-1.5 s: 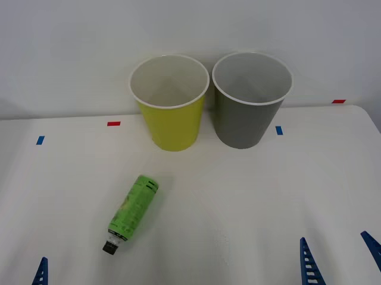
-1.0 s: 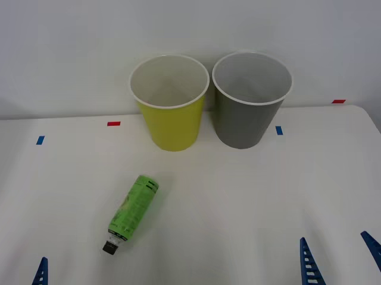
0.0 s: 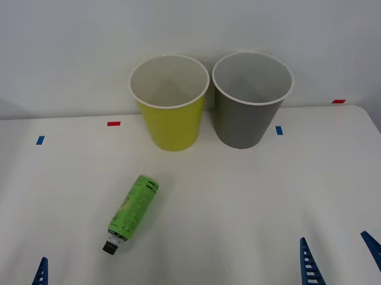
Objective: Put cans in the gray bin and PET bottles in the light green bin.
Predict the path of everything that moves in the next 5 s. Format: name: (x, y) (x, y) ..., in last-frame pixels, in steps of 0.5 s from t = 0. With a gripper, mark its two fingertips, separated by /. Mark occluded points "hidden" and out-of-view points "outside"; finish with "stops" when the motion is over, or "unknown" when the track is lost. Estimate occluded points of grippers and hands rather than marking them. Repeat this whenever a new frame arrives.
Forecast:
robot's left gripper: (42, 261)/outside (42, 261)/outside (42, 261)/outside (45, 265)/outside (62, 252)/(13, 248) (73, 233)/(30, 222) (78, 226)/(40, 211) (85, 217)/(47, 200) (99, 212)/(64, 193) (111, 216)/(75, 198) (130, 213)/(94, 196)

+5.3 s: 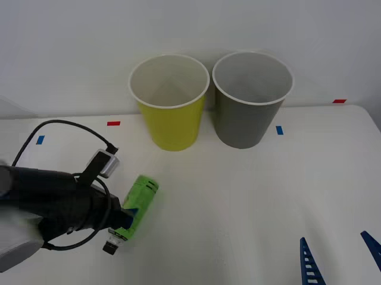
robot's left gripper: (135, 211)/(101, 192) (145, 208)/(111, 189) (153, 205)/(119, 190) (154, 204)/(121, 186) (158, 202)/(125, 188) (158, 201)/(125, 188) (160, 203)/(127, 190) (160, 202)/(128, 189) (160, 202)/(128, 189) (159, 204)/(130, 191) (148, 198)/(142, 195)

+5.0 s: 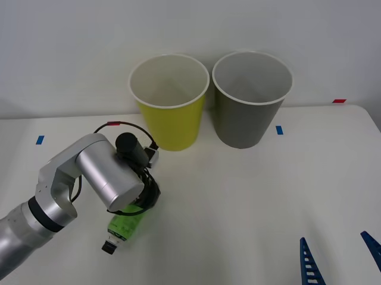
green PET bottle: (130, 212) (130, 209) (122, 194) (106, 190) (90, 178) (74, 154) (60, 108) (65, 60) (89, 22) (129, 7) (159, 5)
robot's left gripper: (148, 198)/(142, 195) (148, 194)/(143, 191) (142, 181)/(137, 177) (130, 179)/(125, 176) (113, 158)/(107, 154) (96, 130)/(89, 127) (80, 83)/(73, 80) (80, 25)/(71, 22) outside outside outside

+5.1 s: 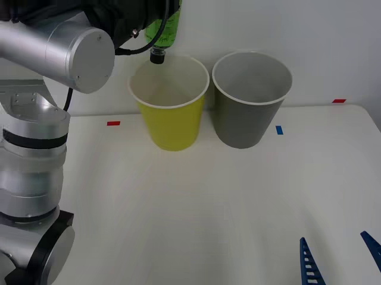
green PET bottle: (167, 5) (173, 8) (169, 20) (169, 38) (171, 80) (167, 92) (163, 104) (164, 106) (170, 108) stops
robot's left gripper: outside outside outside outside outside outside outside outside (49, 36)/outside (25, 62)/outside (8, 92)/outside

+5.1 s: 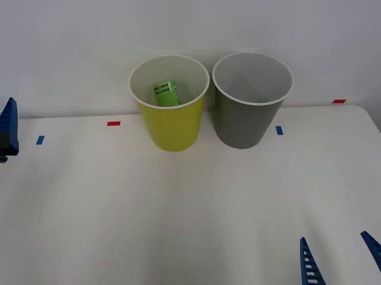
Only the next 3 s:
robot's left gripper: (9, 100)/outside (25, 149)/outside (37, 185)/outside (31, 225)/outside (29, 256)/outside (31, 263)/outside (31, 263)/outside

